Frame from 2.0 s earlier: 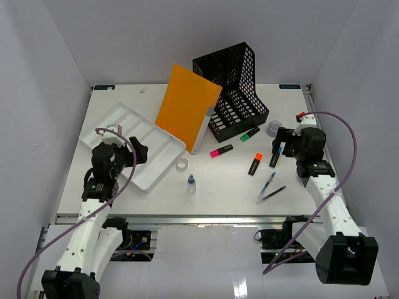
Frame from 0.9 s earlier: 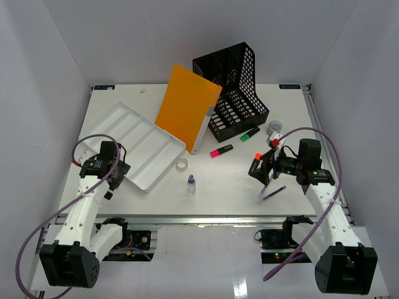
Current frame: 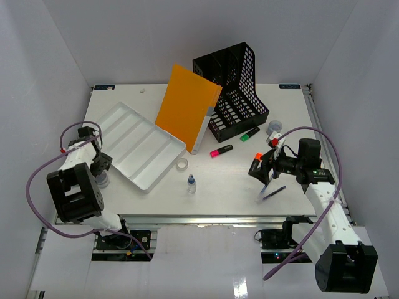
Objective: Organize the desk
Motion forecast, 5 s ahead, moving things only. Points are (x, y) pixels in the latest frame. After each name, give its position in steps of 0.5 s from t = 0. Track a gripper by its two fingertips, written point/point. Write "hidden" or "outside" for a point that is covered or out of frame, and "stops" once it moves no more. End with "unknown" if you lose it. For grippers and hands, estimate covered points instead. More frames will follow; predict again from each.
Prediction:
clear paper clip jar: (102, 179) (100, 177) (96, 130) (110, 110) (116, 104) (116, 110) stops
robot's left gripper: (94, 185)/(105, 171) (93, 181)/(102, 169) (90, 132)/(99, 120) (110, 109)/(119, 100) (112, 110)/(121, 102) (112, 113)/(122, 105) (110, 108)/(122, 98) (117, 117)/(130, 107) (141, 142)/(149, 137) (146, 148)/(153, 146) (154, 153)/(160, 152)
robot's right gripper: (250, 172)/(260, 158) (251, 172)/(261, 159) (251, 172)/(262, 158) (251, 172)/(262, 159) (252, 172)/(262, 159) (252, 172)/(263, 159) (255, 171)/(266, 159) (269, 145)/(286, 141) (269, 128)/(286, 127) stops

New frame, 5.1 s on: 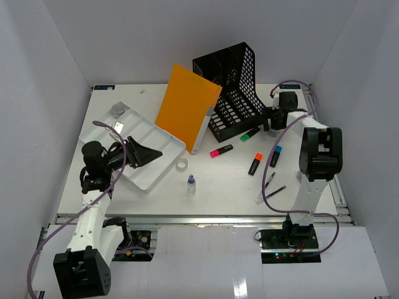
clear paper clip jar: (274, 128) (272, 130) (256, 131) (247, 139) (241, 146) (237, 144) (232, 142) (232, 141) (228, 146) (170, 124) (118, 120)
robot's left gripper: (156, 154)/(162, 153) (172, 158)/(178, 158) (199, 160)/(206, 165) (211, 144)/(217, 164) (221, 137)/(226, 159) (230, 140)/(233, 162) (232, 137)/(236, 158) (232, 138)/(236, 152) (226, 144)/(230, 156) (167, 127)/(176, 130) (115, 121)/(126, 115)
robot's right gripper: (266, 128)/(283, 126) (267, 131)/(280, 129) (251, 132)/(259, 126) (244, 141)/(247, 133) (240, 147)/(241, 140) (237, 147)/(237, 141) (231, 142)/(232, 136) (230, 142)/(232, 136) (233, 144)/(237, 132) (243, 151)/(248, 135) (250, 158)/(257, 144)

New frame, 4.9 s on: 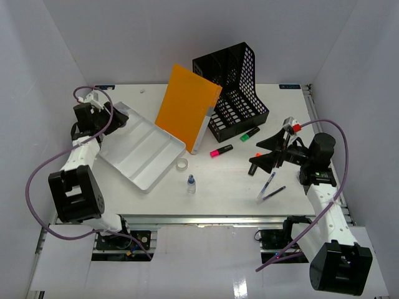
clear paper clip jar: (120, 120) (110, 117) stops
clear paper clip jar: (306, 176) (306, 176) (306, 176) (306, 176) (306, 176) (306, 176) hidden hidden hidden hidden (279, 134)
robot's left gripper: (118, 123)/(127, 117) (106, 116)/(118, 114) (103, 117)/(116, 118) (98, 117)/(115, 118) (93, 112)/(111, 110) (110, 119)/(123, 113) (128, 142)/(139, 139) (131, 143)/(141, 141) (133, 144)/(143, 142) (148, 147)/(157, 146) (180, 150)/(187, 156)
robot's right gripper: (249, 158)/(256, 144) (251, 159)/(257, 144) (253, 158)/(259, 144) (254, 159)/(260, 144) (255, 158)/(261, 144) (266, 144)/(280, 132) (296, 174)/(304, 154) (312, 184)/(308, 164) (312, 186)/(307, 166) (308, 182)/(305, 170) (296, 143)/(301, 130)

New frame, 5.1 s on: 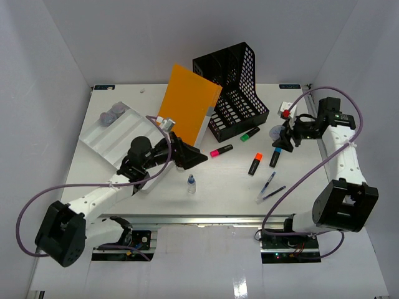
clear paper clip jar: (279, 134) (252, 136) (241, 148) (232, 145) (228, 142) (228, 143) (228, 145) (225, 144) (203, 134) (150, 125) (98, 127)
robot's left gripper: (199, 150)/(206, 156) (218, 143)/(225, 144) (225, 145)/(228, 139) (228, 150)/(230, 142) (230, 151)/(231, 144) (231, 152)/(231, 144) (230, 150)/(232, 144) (225, 148)/(229, 144) (202, 138)/(208, 135) (139, 127)/(147, 119) (95, 131)/(102, 120)
robot's right gripper: (272, 144)/(277, 132) (244, 147)/(243, 137) (234, 161)/(233, 147) (226, 154)/(227, 139) (221, 152)/(223, 137) (221, 154)/(222, 139) (221, 156)/(222, 140) (222, 160)/(224, 139) (228, 159)/(233, 138) (238, 160)/(247, 142) (244, 161)/(252, 143)

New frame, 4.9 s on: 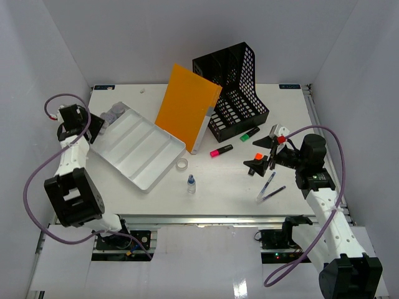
robot's left gripper: (97, 132)/(103, 121) (86, 128)/(94, 117) (87, 133)/(96, 124) (85, 132)/(98, 119) (114, 118)/(128, 108) (151, 139)/(164, 147) (172, 162)/(182, 172) (171, 172)/(185, 177) (179, 169)/(191, 178) (181, 175)/(193, 183) (181, 182)/(193, 188)
robot's right gripper: (243, 161)/(252, 143) (244, 160)/(253, 142) (246, 159)/(256, 141) (250, 157)/(260, 140) (249, 171)/(254, 150) (248, 177)/(252, 154) stops

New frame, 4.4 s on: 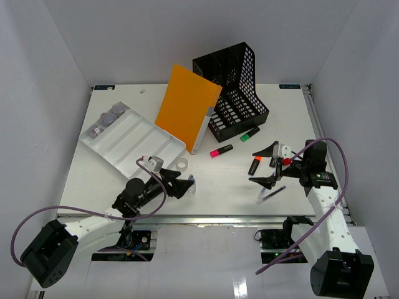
small blue-capped spray bottle: (191, 184) (191, 184) (191, 183) (192, 183) (193, 181) (196, 179) (201, 164) (173, 129) (133, 119) (127, 121) (127, 122)
robot's left gripper: (181, 173)/(193, 181) (181, 181)/(193, 187) (183, 184)/(195, 191) (186, 181)/(197, 187) (190, 181)/(198, 187) (195, 179)/(199, 182) (201, 169)/(205, 173) (175, 131)/(181, 133) (128, 117)/(135, 118) (116, 118)/(123, 120) (112, 115)/(130, 117)

